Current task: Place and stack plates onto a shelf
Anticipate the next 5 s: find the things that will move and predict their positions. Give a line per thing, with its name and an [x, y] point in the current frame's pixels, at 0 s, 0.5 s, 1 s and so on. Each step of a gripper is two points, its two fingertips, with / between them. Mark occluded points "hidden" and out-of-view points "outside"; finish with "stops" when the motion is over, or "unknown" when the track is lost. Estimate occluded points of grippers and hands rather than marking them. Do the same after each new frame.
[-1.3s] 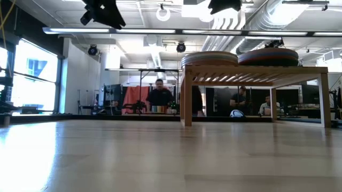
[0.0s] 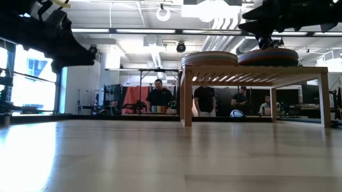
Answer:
robot's left gripper: [95, 61]/[96, 57] [91, 77]/[91, 73] [88, 82]/[89, 78] [87, 84]/[87, 82] [87, 84]/[87, 82] [88, 73]/[88, 70] [88, 58]/[87, 54] stops
robot's right gripper: [242, 18]/[239, 26] [255, 22]/[250, 31] [262, 33]/[256, 42] [262, 43]/[257, 51] [264, 57]/[259, 66] [271, 62]/[266, 70] [278, 35]/[271, 44] stops

